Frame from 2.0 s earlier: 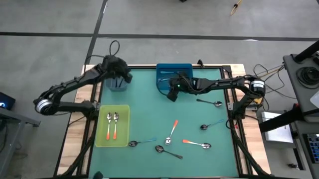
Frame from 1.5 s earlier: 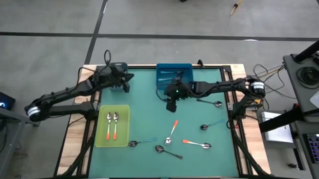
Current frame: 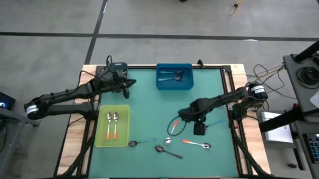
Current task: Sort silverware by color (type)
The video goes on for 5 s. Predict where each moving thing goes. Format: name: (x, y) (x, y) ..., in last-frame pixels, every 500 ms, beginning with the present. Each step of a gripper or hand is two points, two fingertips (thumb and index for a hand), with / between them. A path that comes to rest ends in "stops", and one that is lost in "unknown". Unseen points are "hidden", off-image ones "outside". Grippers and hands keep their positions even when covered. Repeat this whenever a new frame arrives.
blue-handled spoon: (212, 125) (212, 125) (212, 125) hidden hidden hidden hidden (167, 91) (166, 89) (165, 87) (164, 87)
robot's left gripper: (136, 81)/(136, 81) (136, 81)/(136, 81) (136, 81)/(136, 81) (136, 81)/(136, 81) (136, 81)/(136, 81) (138, 79)/(138, 79) (148, 86)/(148, 86) (154, 89)/(154, 91) (157, 88)/(158, 94) (162, 88)/(164, 94) (164, 90)/(165, 92)
robot's right gripper: (199, 126)/(199, 122) (211, 125)/(211, 121) (209, 126)/(209, 122) (209, 126)/(209, 123) (208, 125)/(208, 124) (191, 114)/(191, 114) (171, 97)/(171, 97) (164, 88)/(164, 88) (164, 86)/(164, 86) stops

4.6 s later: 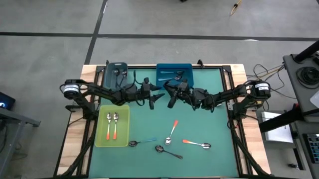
blue-handled spoon: (164, 87) (164, 87) (165, 85) (166, 85) (166, 87) hidden hidden hidden (150, 88) stops
robot's left gripper: (163, 88)/(165, 94) (164, 90)/(164, 91) (164, 92)/(164, 92) (164, 91)/(164, 91) (160, 92)/(160, 92) (156, 92)/(156, 92) (156, 93)/(156, 93) (150, 94)/(150, 94) (144, 89)/(144, 89) (146, 88)/(146, 88) (147, 84)/(147, 84)
robot's right gripper: (164, 85)/(164, 85) (164, 84)/(164, 84) (164, 85)/(164, 84) (163, 87)/(166, 83) (164, 88)/(167, 85) (166, 93)/(168, 89) (169, 95)/(171, 92) (166, 96)/(167, 94) (168, 94)/(169, 93) (169, 90)/(170, 89) (152, 96)/(152, 96)

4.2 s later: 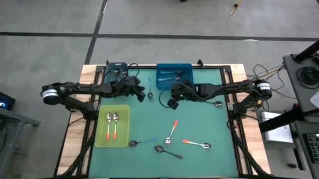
blue-handled spoon: (150, 88) (150, 88) (150, 88) (150, 88) (150, 90) (151, 91) (151, 92) (153, 94) hidden hidden (169, 102)
robot's left gripper: (145, 88)/(145, 88) (147, 86)/(147, 86) (146, 83)/(146, 83) (135, 75)/(135, 75) (133, 75)/(133, 75) stops
robot's right gripper: (170, 92)/(171, 91) (160, 94)/(161, 93) (150, 95)/(150, 94) (148, 95)/(148, 95) (149, 95)/(150, 95) (154, 98)/(154, 97) (152, 94)/(153, 94) (158, 102)/(158, 101) (179, 100)/(179, 100) (168, 100)/(168, 99) (168, 100)/(169, 95)

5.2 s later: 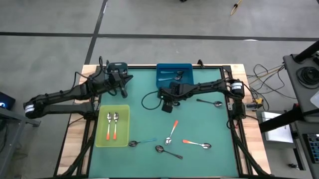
blue-handled spoon: (169, 102) (169, 103) (169, 103) (169, 98) (170, 88) (170, 78) (170, 73) stops
hand on the right: outside outside outside outside outside outside outside (194, 175)/(197, 168) (191, 172)/(193, 164) stops
robot's right gripper: (166, 101)/(168, 95) (167, 102)/(168, 97) (167, 103)/(167, 101) (167, 103)/(167, 103) (170, 98)/(170, 98) (170, 83)/(170, 83) (172, 75)/(172, 75) (171, 72)/(171, 72) stops

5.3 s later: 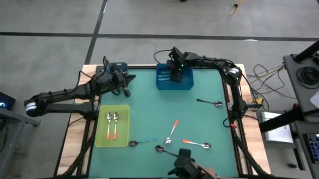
robot's left gripper: (136, 76)/(136, 76) (137, 77)/(137, 77) (140, 83)/(140, 83) (142, 93)/(142, 93) (143, 100)/(143, 100) (143, 102)/(143, 102) (143, 101)/(143, 101) (145, 100)/(145, 100) (150, 102)/(150, 102) stops
robot's right gripper: (170, 73)/(171, 70) (171, 74)/(171, 73) (172, 88)/(172, 87) (178, 103)/(178, 102) (184, 119)/(184, 118) (189, 134)/(189, 133) (199, 140)/(199, 139) (201, 142)/(201, 141) (201, 147)/(201, 142) (200, 146)/(200, 143) (200, 145)/(200, 145)

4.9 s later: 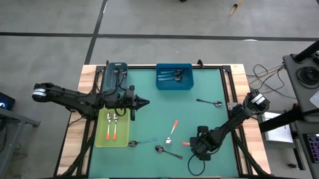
orange-handled spoon: (197, 145) (195, 132) (188, 119) (182, 111) (177, 107) (174, 106) (173, 105) (172, 104) (171, 103) (171, 103) (168, 100)
robot's left gripper: (150, 102)/(150, 102) (152, 102)/(152, 102) (159, 106)/(159, 110) (163, 109)/(164, 115) (170, 109)/(171, 114) (171, 107)/(172, 112) (171, 105)/(172, 111) (170, 104)/(171, 109) (171, 106)/(171, 106) (170, 105)/(171, 105) (168, 102)/(168, 102)
robot's right gripper: (200, 145)/(200, 145) (199, 133)/(199, 133) (190, 118)/(189, 118) (185, 108)/(185, 108) (180, 105)/(180, 105) (178, 102)/(178, 102) (176, 102)/(176, 102) (174, 102)/(174, 102) (174, 102)/(174, 102) (175, 103)/(174, 101) (175, 103)/(174, 99)

